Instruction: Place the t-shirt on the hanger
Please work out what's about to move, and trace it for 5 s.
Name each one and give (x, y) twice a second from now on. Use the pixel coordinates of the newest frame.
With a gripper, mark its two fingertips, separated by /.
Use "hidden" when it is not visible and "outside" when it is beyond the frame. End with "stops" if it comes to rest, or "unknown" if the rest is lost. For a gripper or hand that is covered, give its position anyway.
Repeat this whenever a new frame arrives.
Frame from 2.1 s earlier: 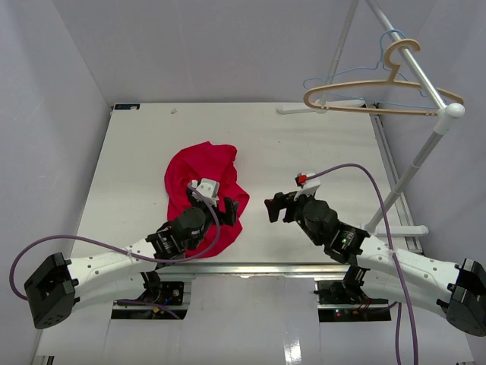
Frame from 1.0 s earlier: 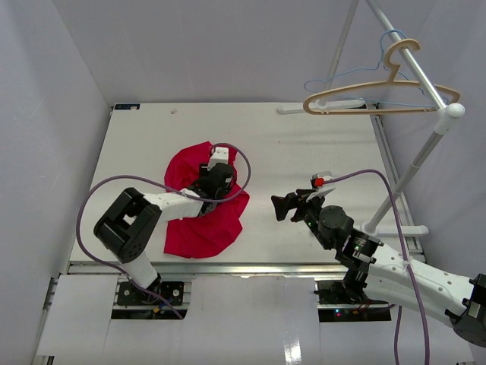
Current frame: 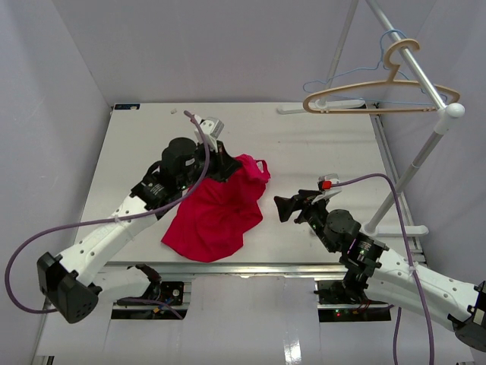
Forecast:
red t-shirt: (216, 208) (216, 209) (216, 211) (216, 212) (216, 212) (224, 202) (241, 190) (249, 197) (253, 201) stops
robot's left gripper: (241, 163)/(241, 163) (214, 168)/(214, 168) (198, 186)/(198, 186) (198, 199)/(198, 199) (195, 198)/(195, 198) (202, 186)/(202, 186) (213, 153)/(213, 153) (201, 192)/(220, 192) (237, 194)/(252, 201) (241, 192)/(257, 199) (234, 197)/(248, 201)
robot's right gripper: (275, 196)/(298, 190) (269, 201)/(291, 191) (271, 187)/(291, 183) (245, 179)/(262, 172) (253, 173)/(259, 171) (268, 164)/(268, 164) (294, 152)/(294, 152) (286, 201)/(286, 201) (280, 185)/(280, 185) stops

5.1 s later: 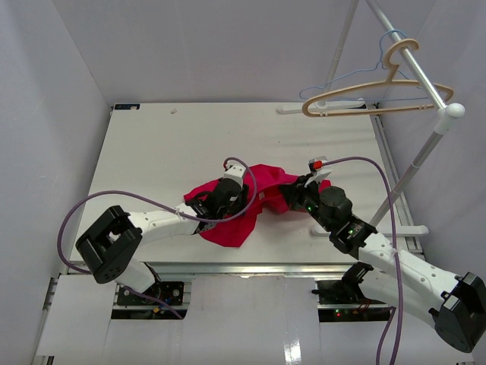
red t-shirt: (251, 202) (254, 202) (258, 202) (262, 202) stops
beige plastic hanger: (383, 90) (382, 90) (382, 90) (382, 90) (384, 90) (387, 90) (392, 88) (386, 84) (381, 80) (380, 80) (381, 86)
blue wire hanger: (374, 80) (374, 80) (374, 80) (374, 80) (374, 80) (374, 80) (372, 79) (374, 79) (366, 76) (361, 77) (364, 81)
robot's left gripper: (233, 198)/(246, 202) (234, 197)/(234, 197) (237, 201)/(237, 201) (229, 206)/(229, 206) (228, 204)/(228, 204) (229, 203)/(229, 203) (229, 206)/(229, 206) stops
robot's right gripper: (279, 185)/(279, 185) (281, 192)/(281, 192) (280, 200)/(285, 200) (280, 150)/(304, 154) (301, 108)/(328, 122) (317, 98)/(340, 113) (333, 108)/(350, 119) (340, 111)/(356, 121) (348, 119)/(350, 120) (356, 120)/(357, 120) (354, 129)/(355, 129)

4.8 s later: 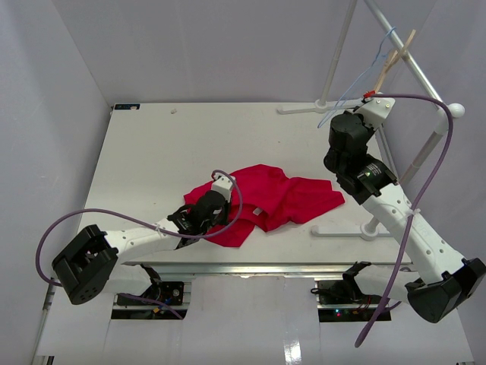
red t-shirt: (262, 202) (262, 202) (262, 202) (262, 202) (262, 202) (261, 202) (254, 202) stops
beige plastic hanger: (382, 81) (379, 92) (369, 93) (358, 103) (325, 138) (292, 158) (290, 164) (288, 193) (294, 203) (292, 205) (288, 206)
blue wire hanger: (363, 81) (365, 82) (362, 80) (361, 80) (366, 78) (371, 80) (374, 75) (367, 79) (372, 76) (362, 77) (370, 81)
robot's left gripper: (229, 208)/(229, 208) (229, 208)/(229, 208) (228, 208)/(228, 208) (228, 208)/(228, 208) (228, 209)/(228, 209) (238, 201)/(238, 201) (231, 176)/(231, 176) (230, 172)/(230, 172) (230, 172)/(230, 172) (231, 168)/(231, 168) (235, 168)/(235, 168)
robot's right gripper: (357, 122)/(358, 122) (353, 135)/(355, 136) (355, 125)/(356, 125) (347, 143)/(349, 143) (330, 175)/(331, 175) (313, 188)/(314, 188) (318, 202)/(319, 201) (319, 226)/(319, 225) (325, 235)/(326, 234) (325, 237)/(326, 236) (321, 239)/(322, 239)

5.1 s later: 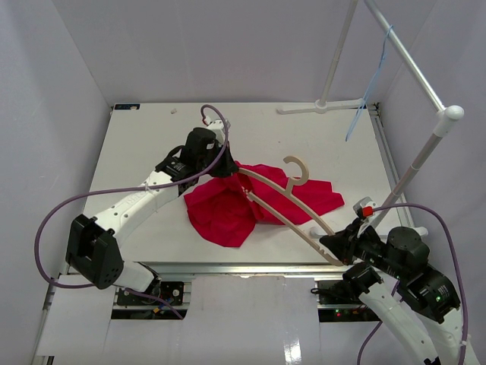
red t-shirt: (252, 202) (251, 201) (243, 199) (236, 197) (232, 197) (232, 197) (233, 179) (233, 179) (233, 180) (231, 184) (230, 192)
beige plastic hanger: (287, 206) (276, 197) (262, 184) (254, 180) (251, 181) (253, 177) (261, 171) (261, 171) (261, 172) (257, 179) (253, 185)
robot's left gripper: (237, 168)/(237, 168) (244, 165)/(244, 165) (255, 174)/(255, 174) (259, 165)/(259, 165) (260, 157)/(260, 157) (248, 154)/(258, 161) (214, 164)/(228, 169) (217, 166)/(232, 165) (226, 157)/(230, 156) (224, 135)/(224, 135) (220, 137)/(236, 137)
robot's right gripper: (320, 239)/(321, 238) (309, 228)/(309, 228) (293, 214)/(294, 213) (286, 210)/(286, 209) (284, 212)/(285, 211) (287, 207)/(288, 206) (295, 207)/(296, 206) (296, 207)/(296, 207) (296, 209)/(296, 209) (294, 215)/(294, 214) (289, 221)/(290, 220)

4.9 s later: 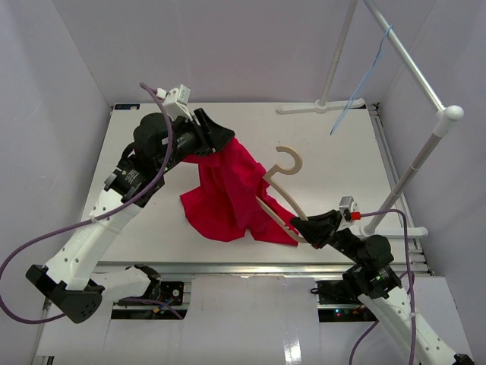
red t-shirt: (230, 191) (230, 198) (230, 201) (231, 205) (230, 207) (228, 206) (227, 207) (225, 206) (225, 205) (225, 207) (226, 209)
beige plastic hanger: (253, 185) (254, 190) (250, 193) (247, 200) stops
robot's left gripper: (223, 133)/(233, 132) (211, 134)/(226, 148) (226, 158)/(229, 177) (246, 180)/(244, 200) (249, 187)/(247, 201) (249, 186)/(247, 199) (248, 186)/(247, 201) (246, 190)/(246, 201) (245, 174)/(248, 200) (245, 189)/(245, 200) (245, 191)/(246, 201)
robot's right gripper: (290, 219)/(291, 218) (289, 223)/(289, 222) (287, 226)/(287, 226) (287, 230)/(287, 229) (288, 232)/(288, 231) (289, 227)/(289, 226) (290, 224)/(290, 223) (289, 226)/(290, 225) (291, 225)/(291, 224) (291, 228)/(291, 227) (293, 215)/(295, 210)

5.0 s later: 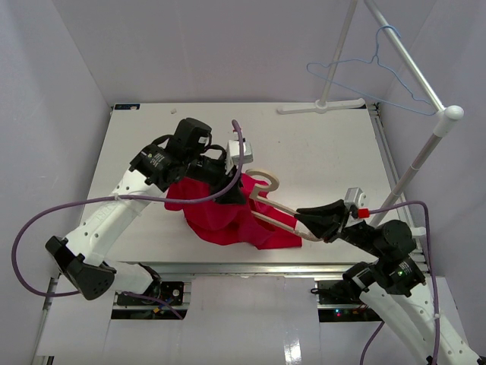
beige plastic hanger: (245, 201) (236, 198) (232, 181) (227, 176) (226, 178) (226, 178) (227, 180) (228, 182) (225, 185) (224, 192) (228, 193)
robot's left gripper: (244, 192)/(246, 202) (234, 186)/(238, 197) (223, 171)/(231, 179) (212, 165)/(222, 172) (211, 169)/(221, 175) (211, 169)/(220, 175) (211, 169)/(221, 175) (213, 171)/(222, 177) (210, 174)/(219, 181) (210, 184)/(218, 193) (212, 185)/(220, 193)
robot's right gripper: (294, 213)/(296, 209) (298, 205)/(306, 194) (292, 201)/(299, 191) (279, 192)/(285, 187) (260, 193)/(266, 190) (255, 197)/(261, 196) (255, 195)/(262, 195) (250, 199)/(253, 199) (266, 191)/(266, 191) (291, 180)/(291, 180) (302, 177)/(302, 177)

